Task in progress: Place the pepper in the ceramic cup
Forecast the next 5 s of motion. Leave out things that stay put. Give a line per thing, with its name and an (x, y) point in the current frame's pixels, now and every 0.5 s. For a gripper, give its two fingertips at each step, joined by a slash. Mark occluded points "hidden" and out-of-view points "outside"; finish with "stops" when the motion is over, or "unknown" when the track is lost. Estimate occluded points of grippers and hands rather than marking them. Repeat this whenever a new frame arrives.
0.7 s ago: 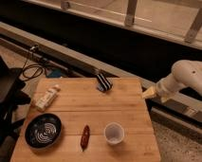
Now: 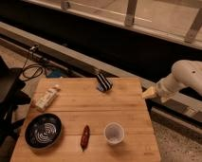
robot's right gripper: (143, 98)/(162, 101) (143, 98)/(162, 101) (143, 98)/(162, 101) (143, 98)/(162, 101) (140, 98)/(159, 100) (137, 98)/(157, 99) (133, 99)/(153, 99) (129, 100)/(149, 98) (122, 101)/(143, 98) (120, 102)/(140, 99) (104, 106)/(124, 101)

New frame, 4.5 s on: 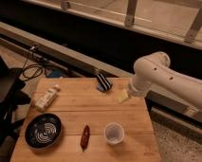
robot's right gripper: (120, 102)/(140, 99) (104, 106)/(124, 101) (88, 110)/(108, 103) (80, 115)/(101, 107) (76, 120)/(97, 111) (75, 122)/(96, 114) (74, 123)/(95, 115) (74, 123)/(95, 116) (74, 124)/(95, 118) (74, 125)/(94, 119) (74, 133)/(96, 128)

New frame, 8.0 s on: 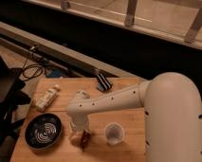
dark red chili pepper: (85, 138) (85, 138) (83, 139) (81, 137) (78, 133) (85, 130) (92, 127) (99, 124) (105, 122) (109, 121) (111, 122)
robot's right gripper: (71, 138)/(91, 132) (70, 137)/(90, 132) (75, 137)/(87, 134) (81, 134)/(82, 134) (78, 128)/(80, 128) (83, 120)/(84, 120) (91, 116)/(92, 115) (98, 114)/(100, 114) (105, 114)/(106, 114) (109, 114)/(110, 114) (111, 114)/(112, 114)

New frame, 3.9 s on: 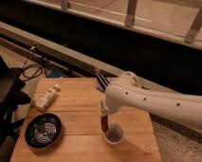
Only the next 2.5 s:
dark red chili pepper: (104, 122) (109, 121) (111, 122) (112, 124) (113, 126) (114, 127)
robot's right gripper: (103, 114)/(105, 114) (108, 114)/(110, 114) (111, 114)/(112, 114) (109, 115)/(115, 114) (106, 119)/(120, 117) (103, 120)/(125, 118)

